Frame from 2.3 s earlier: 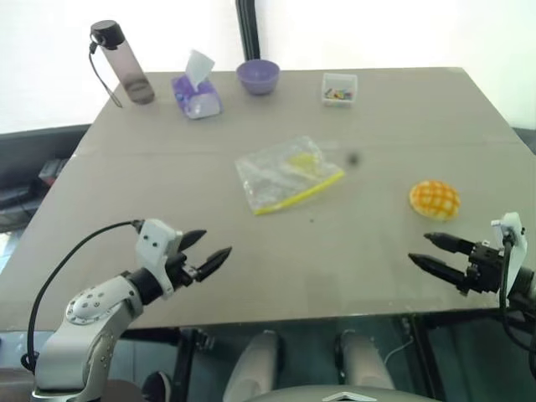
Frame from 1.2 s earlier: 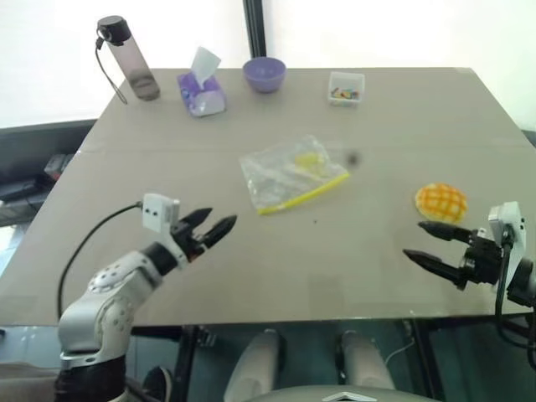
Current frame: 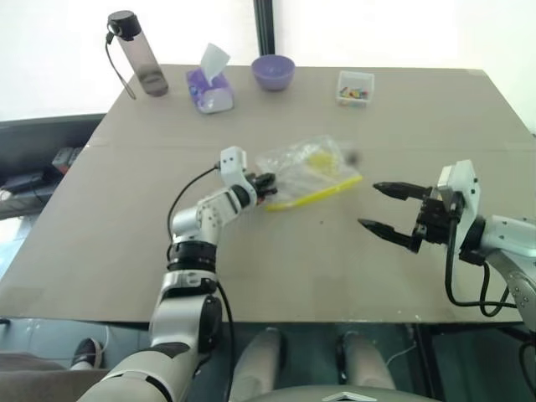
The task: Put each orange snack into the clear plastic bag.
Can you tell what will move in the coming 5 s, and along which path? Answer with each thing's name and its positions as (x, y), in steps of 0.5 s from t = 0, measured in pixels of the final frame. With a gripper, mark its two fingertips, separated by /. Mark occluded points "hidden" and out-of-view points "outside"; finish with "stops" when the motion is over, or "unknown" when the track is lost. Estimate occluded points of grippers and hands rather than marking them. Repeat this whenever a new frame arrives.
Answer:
clear plastic bag with yellow zipper: (307, 173) (317, 185) (322, 191) (322, 190) (322, 189) (319, 185) (314, 178) (308, 171) (306, 167) stops
left gripper: (275, 176)/(277, 189) (285, 186)/(286, 194) (293, 191)/(292, 195) (294, 190)/(294, 194) (294, 189)/(295, 192) (295, 191)/(297, 196) (299, 186)/(305, 197) (302, 182)/(313, 198) (300, 181)/(312, 197) (291, 184)/(301, 200) (290, 190)/(294, 195)
right gripper: (373, 185)/(358, 219) (372, 179)/(358, 209) (369, 177)/(358, 201) (366, 179)/(360, 196) (363, 181)/(362, 191) (359, 175)/(360, 182) (355, 169)/(355, 175) (351, 162)/(349, 168) (350, 160)/(348, 165) (348, 161)/(347, 166) (356, 152)/(344, 173)

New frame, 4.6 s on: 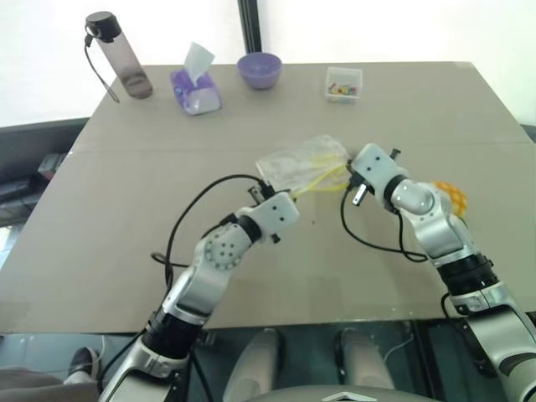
round orange bun: (441, 201) (441, 201) (441, 201) (441, 201) (441, 201) (441, 201) (440, 201) (441, 201) (442, 202) (439, 207) (399, 194)
right gripper: (348, 161)/(347, 166) (358, 150)/(344, 175) (352, 159)/(343, 174) (341, 173)/(338, 175) (340, 171)/(338, 174) (333, 171)/(331, 174) (354, 161)/(346, 169) (378, 151)/(358, 180) (433, 173)/(411, 185) (438, 197)/(435, 205) (397, 189)/(399, 196)

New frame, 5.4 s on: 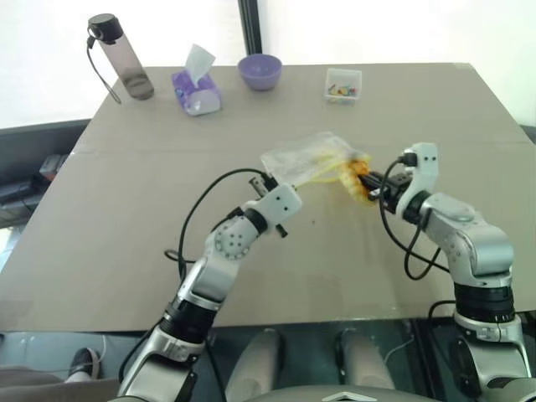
clear plastic bag with yellow zipper: (313, 160) (307, 162) (310, 162) (316, 163) (314, 166) (313, 169) (315, 173) (319, 177) (321, 177) (322, 176) (343, 162)
round orange bun: (358, 179) (340, 176) (338, 172) (342, 167) (331, 164) (327, 166) (328, 172) (329, 177) (330, 177) (331, 176) (352, 161)
left gripper: (294, 186)/(296, 188) (308, 193)/(310, 196) (319, 200)/(321, 203) (311, 198)/(313, 202) (311, 203)/(313, 206) (313, 202)/(315, 206) (316, 199)/(317, 202) (315, 197)/(316, 200) (311, 196)/(312, 199) (308, 196)/(309, 199) (311, 176)/(312, 179)
right gripper: (358, 176)/(361, 182) (342, 172)/(343, 178) (341, 167)/(342, 172) (345, 161)/(347, 168) (334, 156)/(337, 165) (331, 157)/(329, 171) (333, 163)/(324, 182) (350, 165)/(334, 186) (365, 165)/(353, 186) (372, 168)/(368, 182) (396, 146)/(395, 153)

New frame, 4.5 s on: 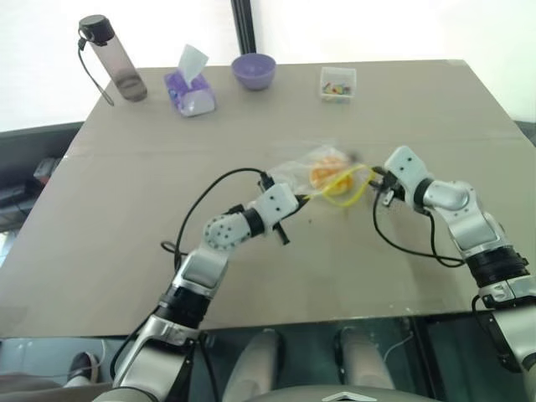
clear plastic bag with yellow zipper: (322, 176) (343, 162) (353, 160) (353, 162) (352, 164) (350, 166) (349, 167) (347, 169) (348, 167) (348, 158) (333, 149)
round orange bun: (331, 176) (352, 161) (365, 166) (367, 170) (366, 170) (364, 169) (362, 168) (360, 168) (362, 167) (359, 164) (336, 157)
left gripper: (308, 196)/(309, 199) (311, 176)/(312, 179) (311, 154)/(313, 157) (310, 149)/(312, 152) (312, 147)/(314, 150) (313, 147)/(315, 150) (313, 148)/(315, 151) (314, 148)/(316, 152) (317, 151)/(318, 154) (312, 136)/(313, 139) (308, 121)/(310, 124)
right gripper: (372, 168)/(368, 182) (396, 146)/(395, 153) (412, 126)/(406, 143) (360, 126)/(355, 150) (325, 133)/(324, 158) (328, 135)/(329, 153) (339, 134)/(339, 145) (350, 134)/(350, 137) (382, 125)/(382, 129) (403, 109)/(402, 114) (406, 114)/(405, 118)

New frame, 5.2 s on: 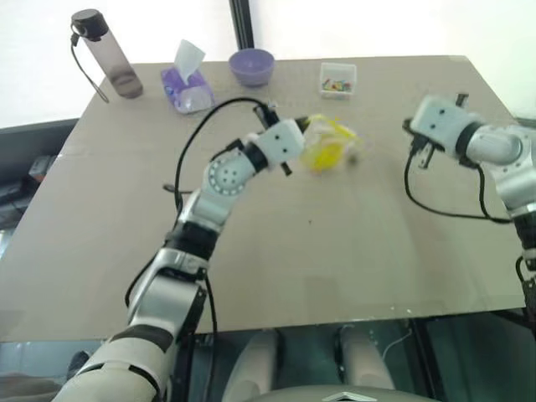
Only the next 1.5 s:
clear plastic bag with yellow zipper: (323, 146) (323, 190) (318, 201) (312, 201)
round orange bun: (323, 153) (327, 183) (327, 197) (323, 197)
left gripper: (308, 118)/(310, 121) (304, 211)/(305, 215) (281, 209)/(288, 228) (251, 215)/(268, 244)
right gripper: (405, 122)/(403, 126) (405, 142)/(404, 147) (399, 166)/(397, 170) (419, 206)/(404, 232)

